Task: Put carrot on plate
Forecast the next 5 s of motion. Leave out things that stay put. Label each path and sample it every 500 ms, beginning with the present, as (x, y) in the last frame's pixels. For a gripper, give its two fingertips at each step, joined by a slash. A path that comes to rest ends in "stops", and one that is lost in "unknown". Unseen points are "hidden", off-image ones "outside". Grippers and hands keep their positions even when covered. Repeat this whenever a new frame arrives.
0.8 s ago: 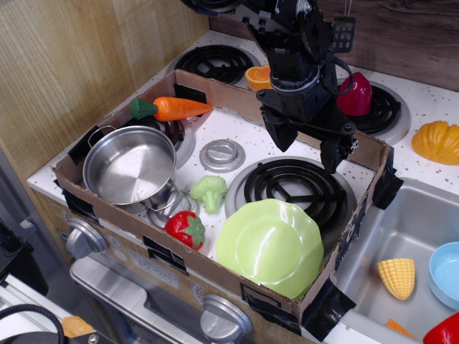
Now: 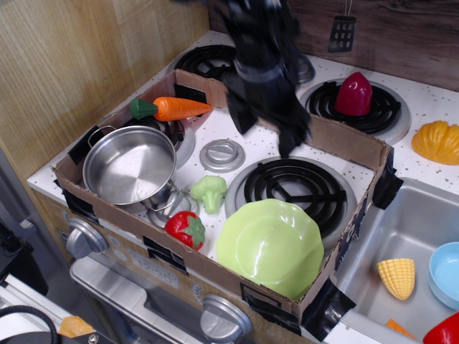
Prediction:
orange toy carrot: (171, 109) (171, 109) (171, 109) (171, 109) (171, 109) (168, 106) (160, 87) (164, 75) (198, 94) (258, 135) (296, 189)
black robot gripper: (243, 133)/(285, 157) (205, 80)/(239, 105) (162, 72)/(193, 95) (150, 84)/(177, 106) (156, 101)/(183, 123) (160, 104)/(182, 123) (158, 89)/(173, 105) (158, 78)/(184, 94) (184, 97)/(224, 111) (241, 136)/(283, 145) (273, 188)/(318, 191)

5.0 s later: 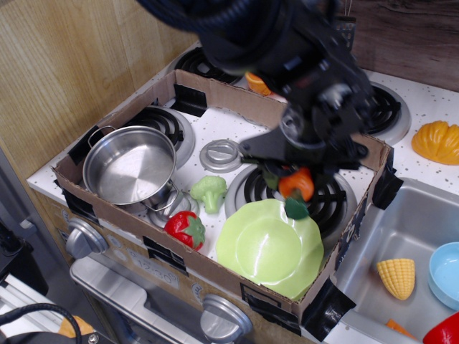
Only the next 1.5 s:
orange toy carrot: (296, 189) (279, 212) (264, 235) (250, 255)
black robot gripper: (273, 188)/(318, 191) (256, 207)/(303, 211) (243, 216)/(297, 221) (237, 209)/(305, 217)

